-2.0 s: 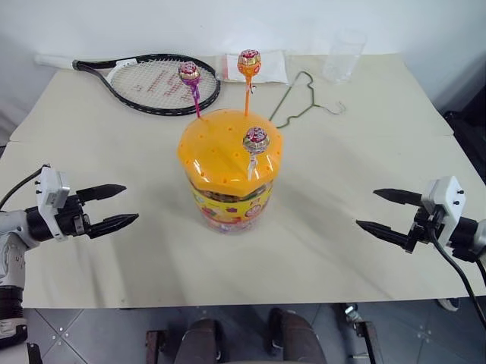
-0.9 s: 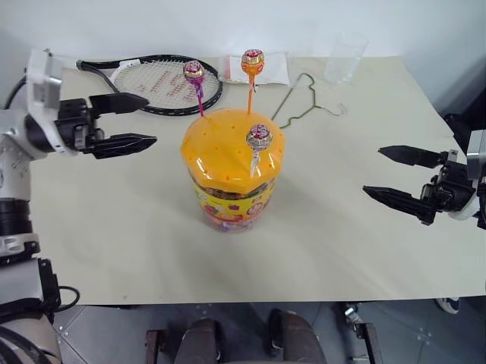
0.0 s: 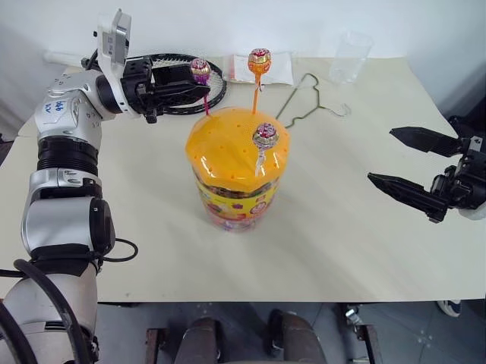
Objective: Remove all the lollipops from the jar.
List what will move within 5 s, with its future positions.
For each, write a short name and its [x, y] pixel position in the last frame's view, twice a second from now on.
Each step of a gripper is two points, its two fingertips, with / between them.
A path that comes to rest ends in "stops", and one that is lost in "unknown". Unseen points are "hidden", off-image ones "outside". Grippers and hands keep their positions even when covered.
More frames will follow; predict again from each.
purple lollipop: [202, 81] [206, 47] [136, 122] [81, 185] [71, 196] [61, 208] [55, 214] [52, 216] stops
silver lollipop with white stick: [264, 144] [242, 145] [241, 143] [243, 142] [244, 142] [244, 142] [241, 142] [238, 141] [239, 142] [238, 141] [253, 136]
orange lollipop: [258, 74] [258, 76] [256, 75] [257, 75] [257, 75] [258, 74] [254, 74] [251, 74] [251, 74] [251, 73] [248, 69]
left gripper: [205, 75]/[211, 89] [210, 42]/[215, 50] [140, 119]/[142, 124] [87, 177]/[89, 180] [91, 157]/[96, 162] [94, 138]/[104, 144] [103, 107]/[122, 131] [117, 108]/[119, 145] [117, 122]/[116, 159] [119, 126]/[117, 167] [118, 124]/[117, 166]
right gripper: [389, 132]/[368, 174] [394, 127]/[372, 171] [380, 127]/[364, 172] [370, 126]/[359, 171] [373, 125]/[361, 169] [376, 123]/[362, 168] [357, 112]/[345, 159] [308, 100]/[301, 152] [250, 140]/[250, 191] [219, 149]/[219, 184] [234, 142]/[233, 149]

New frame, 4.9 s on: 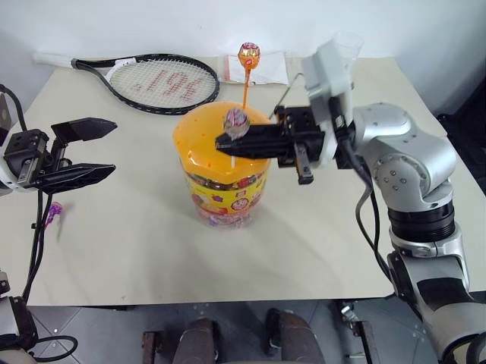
purple lollipop: [52, 216] [51, 218] [49, 220] [47, 220] [46, 221] [45, 220] [42, 223] [40, 224] [38, 225] [38, 226] [42, 223]
silver lollipop with white stick: [235, 133] [324, 144] [381, 164] [374, 179] [368, 194] [365, 203] stops
orange lollipop: [248, 68] [247, 72] [244, 73] [242, 73] [241, 72] [241, 71] [238, 71] [294, 90] [366, 113] [422, 160] [418, 183]
left gripper: [118, 125]/[116, 167] [121, 120]/[120, 161] [123, 117]/[121, 156] [118, 115]/[117, 154] [114, 112]/[113, 151] [104, 105]/[103, 146] [98, 112]/[96, 158] [103, 112]/[100, 158] [111, 111]/[107, 155] [115, 114]/[114, 155] [109, 127]/[120, 158]
right gripper: [216, 140]/[215, 148] [309, 149]/[307, 155] [370, 161]/[366, 167] [363, 138]/[353, 155] [356, 114]/[340, 142] [307, 89]/[294, 122] [230, 74]/[222, 103] [274, 90]/[269, 110] [349, 115]/[346, 124] [411, 158]/[405, 161] [420, 163]/[401, 171]

